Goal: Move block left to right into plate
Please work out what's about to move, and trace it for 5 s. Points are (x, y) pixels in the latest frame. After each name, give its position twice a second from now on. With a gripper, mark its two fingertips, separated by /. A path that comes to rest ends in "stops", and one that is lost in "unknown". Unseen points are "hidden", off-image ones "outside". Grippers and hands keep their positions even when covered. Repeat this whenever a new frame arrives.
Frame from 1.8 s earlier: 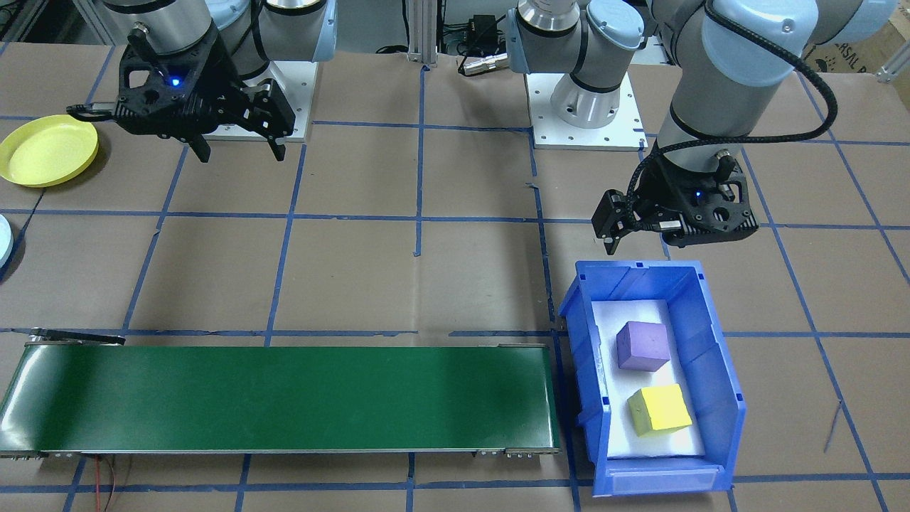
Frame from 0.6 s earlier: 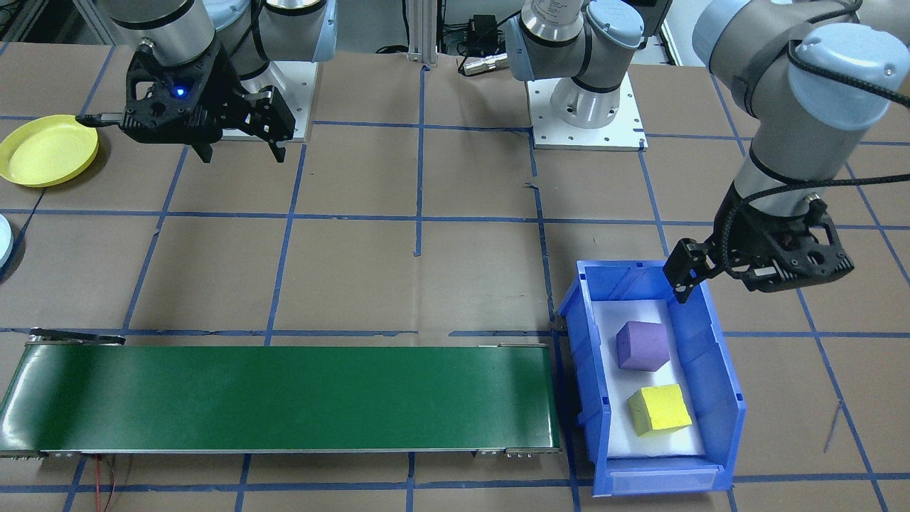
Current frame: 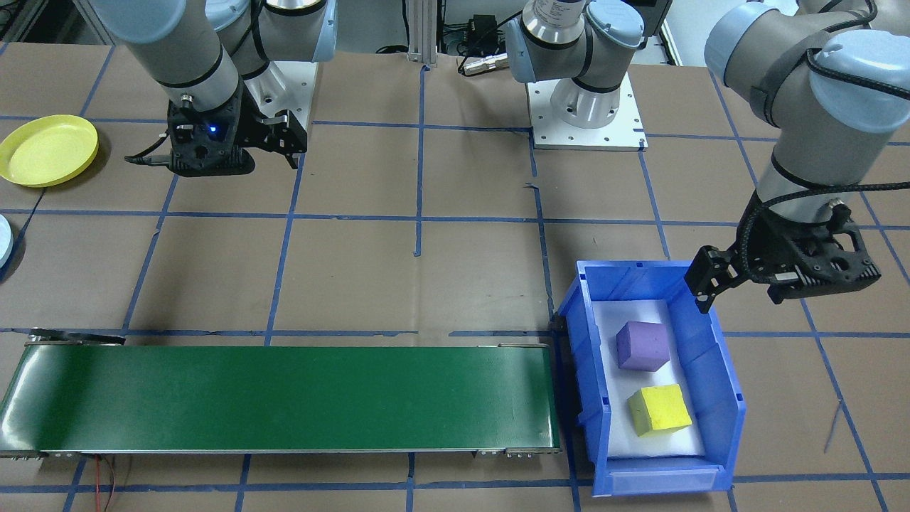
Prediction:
purple cube: (641, 346) (641, 346) (641, 346) (641, 346) (641, 346) (641, 346) (641, 346) (645, 347) (654, 350) (666, 347) (672, 343)
right gripper: (704, 310)/(776, 302) (692, 328)/(762, 321) (675, 347)/(741, 342) (658, 367)/(719, 363) (641, 367)/(699, 366) (628, 360)/(683, 361) (619, 353)/(673, 355) (619, 348)/(672, 351) (631, 346)/(681, 351) (639, 341)/(696, 340) (640, 336)/(706, 328)

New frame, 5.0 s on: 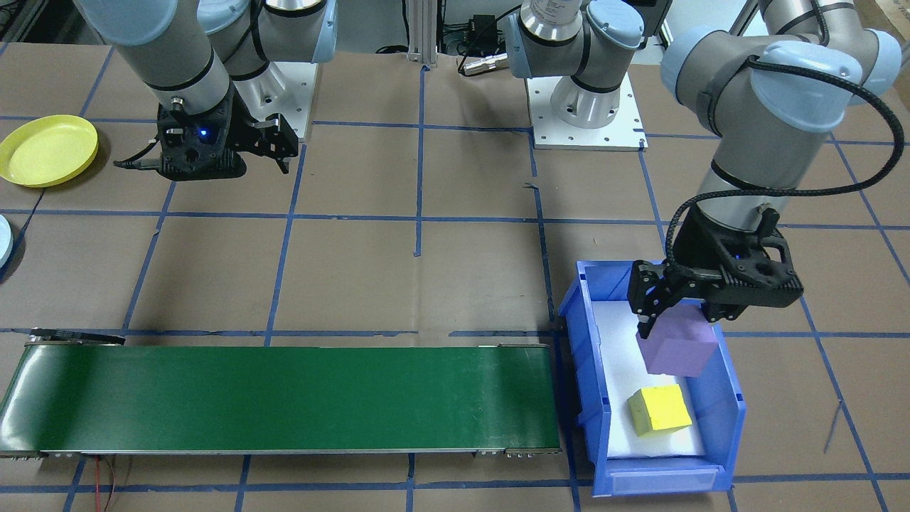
purple cube: (677, 341) (622, 363) (568, 384) (532, 397) (513, 401) (491, 401) (470, 400) (448, 400) (421, 400) (395, 400) (372, 400)
yellow cube: (660, 410) (660, 410) (660, 410) (660, 410) (660, 410) (660, 410) (660, 410) (661, 409) (675, 402) (689, 394) (676, 383)
right gripper: (644, 334)/(711, 326) (593, 354)/(655, 349) (542, 374)/(600, 373) (514, 380)/(570, 381) (514, 376)/(571, 377) (562, 390)/(620, 389) (610, 403)/(669, 402) (654, 415)/(713, 411) (662, 408)/(723, 402) (670, 401)/(732, 393) (652, 389)/(716, 378)

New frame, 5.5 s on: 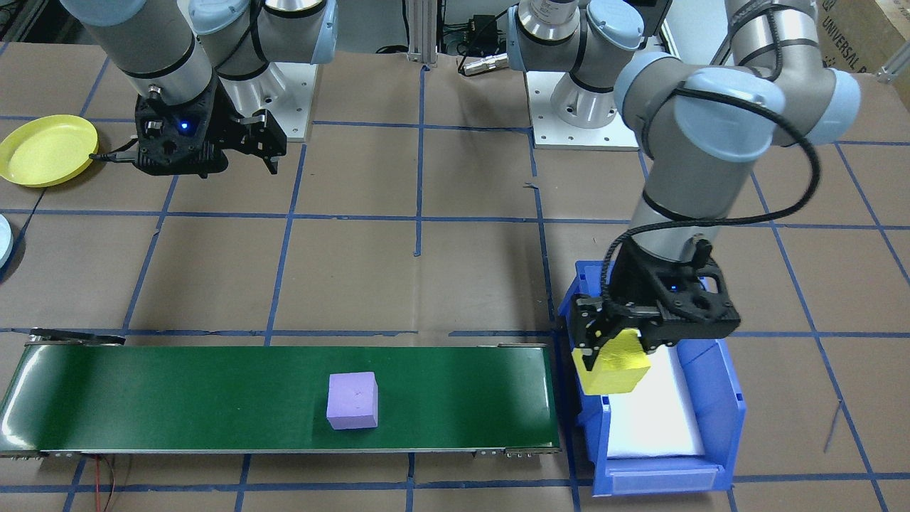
purple cube: (353, 400) (327, 400) (302, 400) (278, 400) (254, 400) (231, 400) (207, 400) (184, 400) (164, 400) (144, 401) (122, 400)
yellow cube: (611, 363) (551, 385) (490, 407) (459, 411) (435, 411) (411, 411) (388, 411) (365, 411) (345, 411) (325, 411) (304, 411)
left gripper: (203, 178)/(274, 174) (192, 181)/(265, 177) (180, 184)/(255, 181) (147, 220)/(222, 217) (111, 263)/(187, 259) (94, 296)/(170, 290) (78, 328)/(153, 322) (64, 359)/(139, 352) (72, 376)/(144, 369) (80, 394)/(149, 387) (84, 407)/(149, 401)
right gripper: (587, 367)/(654, 353) (534, 380)/(599, 371) (480, 393)/(544, 390) (536, 341)/(604, 337) (608, 281)/(682, 275) (611, 274)/(685, 268) (615, 267)/(689, 261) stops

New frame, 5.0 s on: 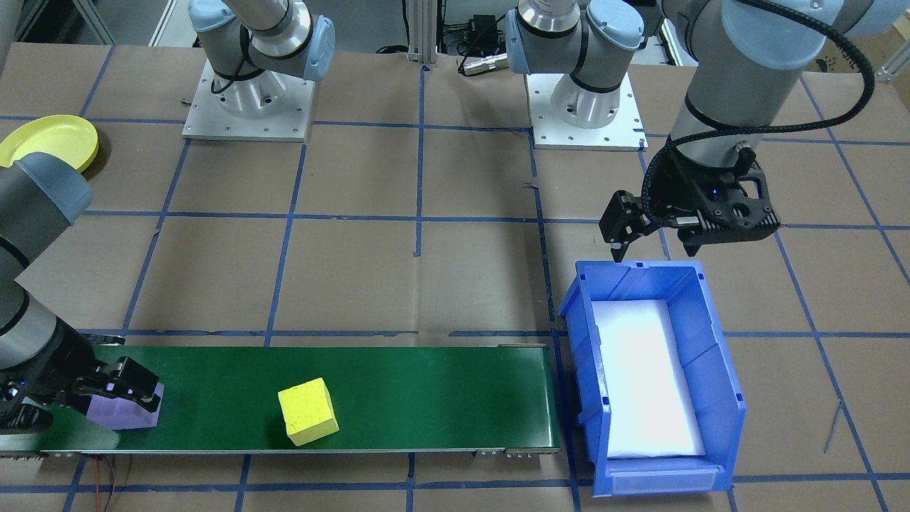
purple cube: (125, 401) (81, 384) hidden hidden hidden hidden hidden hidden hidden hidden hidden
yellow cube: (307, 411) (274, 411) (248, 411) (224, 411) (199, 411) (176, 411) (154, 411) (132, 411) (110, 411) (86, 382) (61, 342)
left gripper: (88, 410)/(154, 402) (39, 384)/(103, 390) outside outside outside outside outside outside (38, 366)/(114, 360) (29, 346)/(98, 344) (16, 319)/(77, 322)

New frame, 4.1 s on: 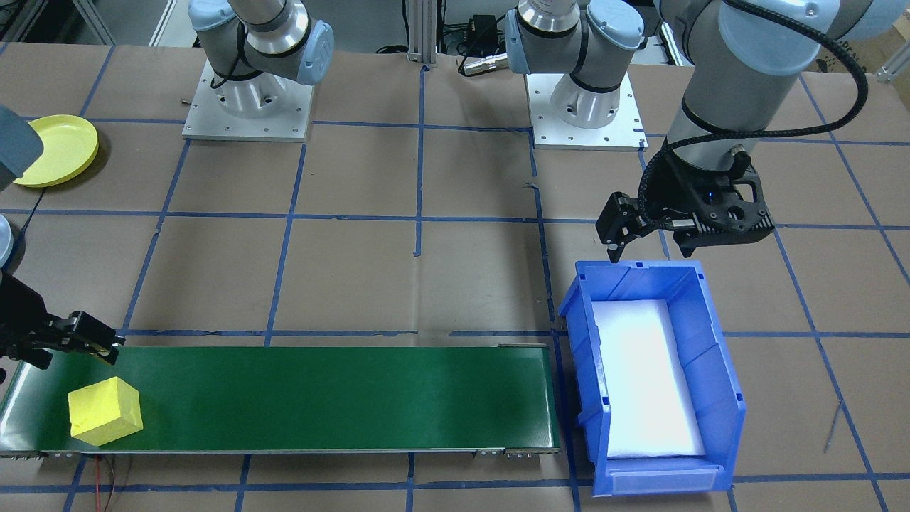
yellow cube: (104, 411) (79, 371) (54, 331) (29, 291) (19, 222) (11, 155) (26, 143) (36, 140) (43, 141) (50, 142) (53, 142)
left gripper: (38, 366)/(114, 360) (26, 339)/(93, 338) (13, 312)/(72, 317) (0, 285)/(50, 295) (0, 217)/(33, 227) (0, 150)/(18, 160) (3, 140)/(33, 146) (13, 158)/(57, 160) (27, 191)/(84, 190) (40, 224)/(112, 220) (89, 217)/(168, 212)

